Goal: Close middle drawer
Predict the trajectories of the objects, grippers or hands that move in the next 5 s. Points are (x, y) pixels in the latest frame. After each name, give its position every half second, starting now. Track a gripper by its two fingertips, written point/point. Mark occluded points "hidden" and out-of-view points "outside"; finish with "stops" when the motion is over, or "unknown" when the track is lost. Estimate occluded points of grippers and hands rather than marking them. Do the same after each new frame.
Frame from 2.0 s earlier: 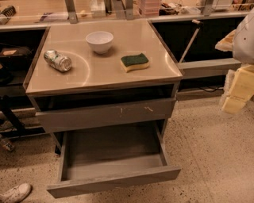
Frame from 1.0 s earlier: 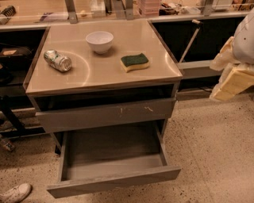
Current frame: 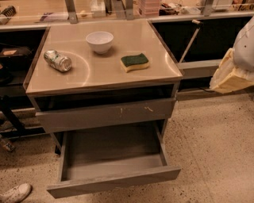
robot gripper: (211, 84)/(212, 88) (204, 106)/(204, 110) (196, 127)/(197, 131) (190, 144)/(191, 148) (185, 154)/(185, 158) (168, 173)/(169, 177) (163, 180)/(164, 183) (160, 185)/(161, 188) (157, 190)/(158, 193) (157, 185)/(158, 189) (156, 181)/(158, 184)

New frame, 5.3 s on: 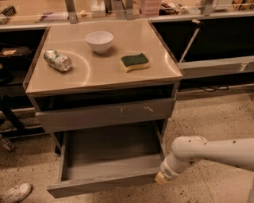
gray wooden drawer: (113, 156) (113, 155) (112, 155) (112, 152) (112, 148) (111, 146) (111, 145) (111, 143) (110, 139) (110, 138) (109, 135)
robot gripper: (156, 178)/(158, 182) (156, 177)/(158, 180) (156, 175)/(158, 178) (153, 172)/(156, 176) (149, 169)/(151, 172) (146, 167)/(148, 170) (144, 165)/(147, 168) (143, 162)/(146, 166) (144, 158)/(146, 161) (145, 156)/(147, 159) (148, 150)/(150, 153)

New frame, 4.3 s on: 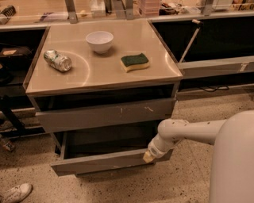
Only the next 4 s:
gray wooden drawer: (110, 139) (109, 136) (109, 135) (109, 133) (108, 130) (108, 127) (107, 123) stops
robot gripper: (144, 158)/(146, 161) (147, 152)/(149, 155) (148, 149)/(150, 152) (149, 147)/(151, 151) (150, 144)/(152, 148) (150, 139)/(151, 143) (147, 134)/(149, 138) (150, 136)/(151, 140) (156, 140)/(158, 144)

